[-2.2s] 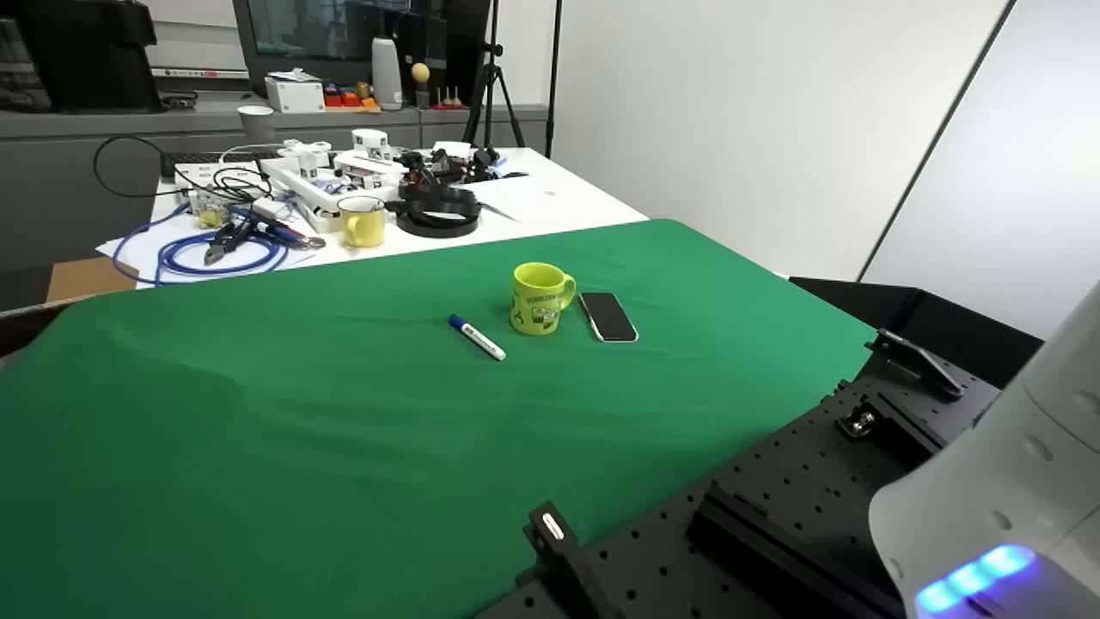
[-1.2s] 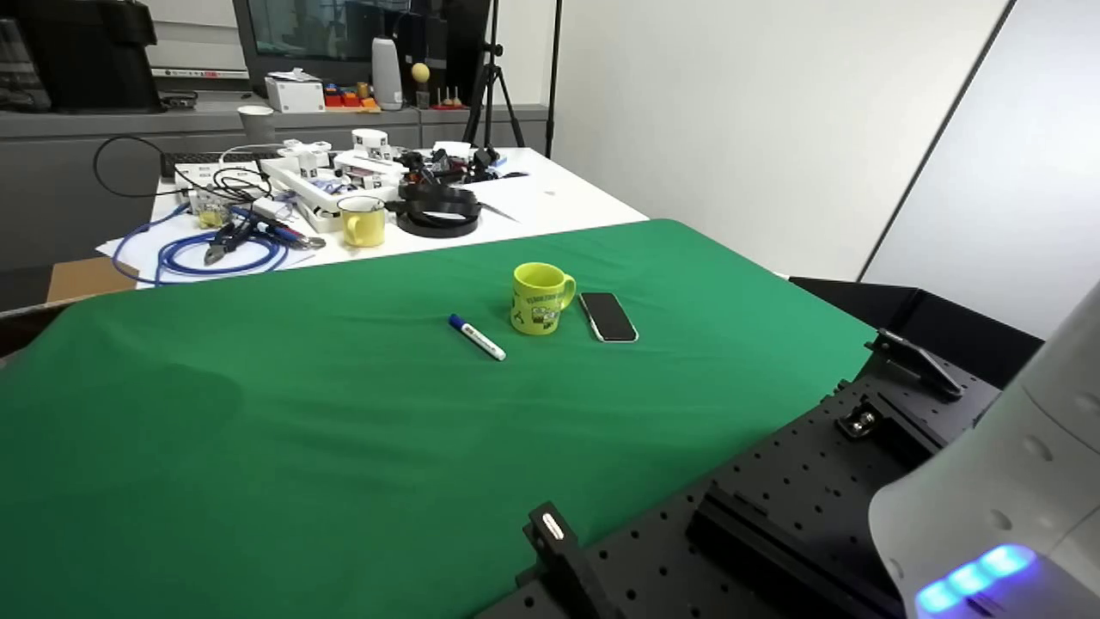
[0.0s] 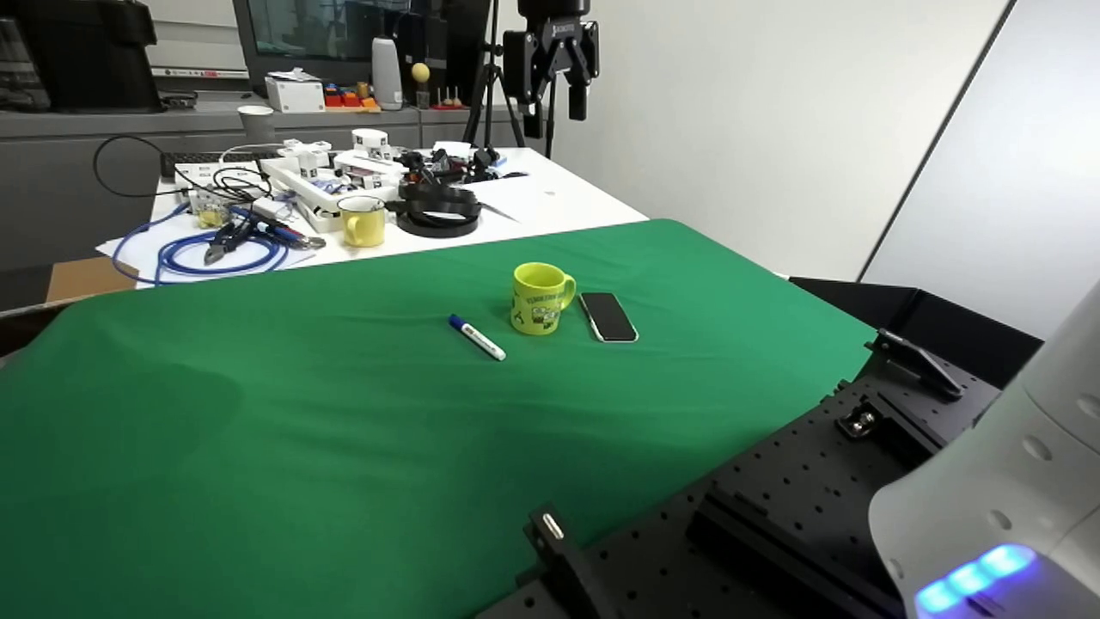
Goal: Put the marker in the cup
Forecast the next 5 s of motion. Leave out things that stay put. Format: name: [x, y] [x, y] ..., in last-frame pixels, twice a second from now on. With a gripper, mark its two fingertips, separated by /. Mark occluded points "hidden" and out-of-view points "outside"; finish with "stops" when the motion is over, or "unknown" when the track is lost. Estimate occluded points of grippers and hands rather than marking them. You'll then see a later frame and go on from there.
gripper: [574, 117]/[534, 134] [565, 139]/[525, 158] [529, 212]/[488, 233] [510, 232]/[468, 254] [506, 234]/[464, 255] [486, 257]/[446, 280] [474, 287]/[436, 313] [479, 302]/[438, 325] [479, 313]/[437, 335] [478, 320]/[436, 341] [466, 332]/[446, 342]

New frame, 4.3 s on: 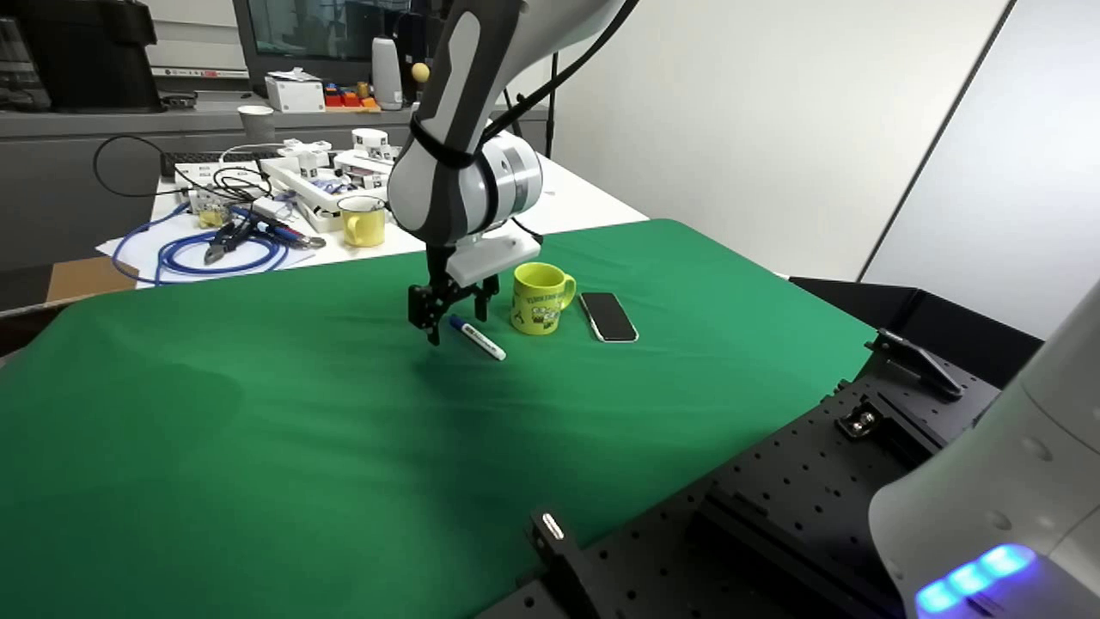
white marker with blue cap: [476, 337] [467, 340] [459, 344] [458, 336] [461, 306] [469, 264] [520, 224] [572, 202] [575, 224] [564, 244] [557, 253]
gripper: [478, 317]/[436, 339] [472, 329]/[444, 343] [455, 336]/[446, 341] [456, 334]/[447, 339] [450, 300]/[441, 303] [468, 261]/[458, 263] [521, 226]/[512, 226] [573, 211]/[563, 209] [572, 243]/[561, 241] [562, 260]/[552, 257] [558, 268]/[548, 265]

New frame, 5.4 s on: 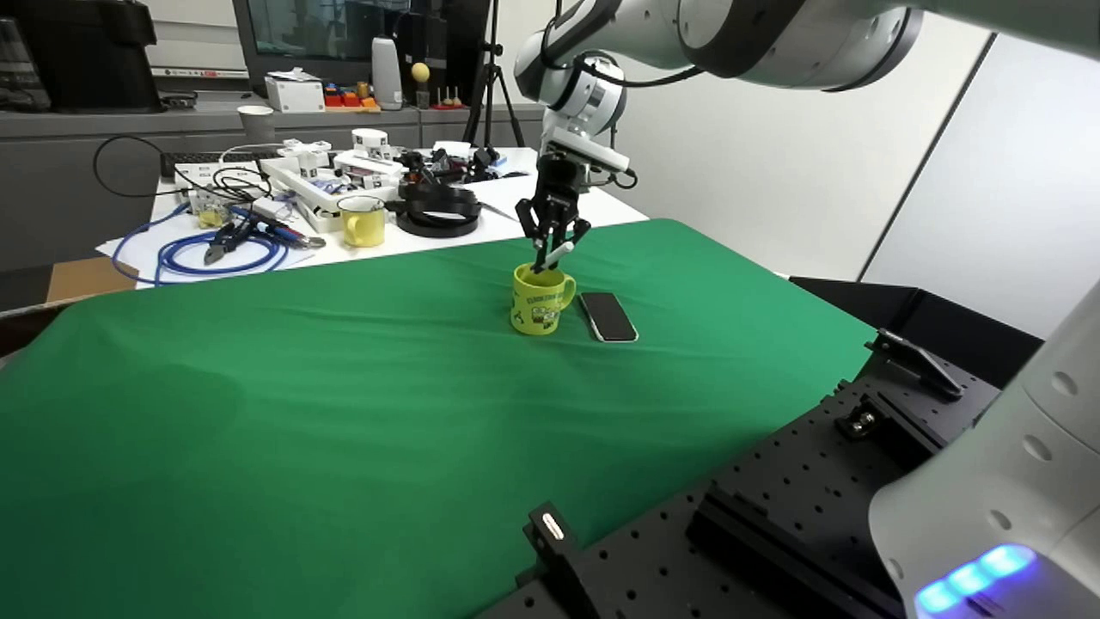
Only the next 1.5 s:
white marker with blue cap: [552, 260] [543, 289] [540, 299] [540, 299]
gripper: [552, 268]/[542, 265] [555, 267]/[527, 259] [553, 247]/[506, 233] [547, 232]/[500, 216]

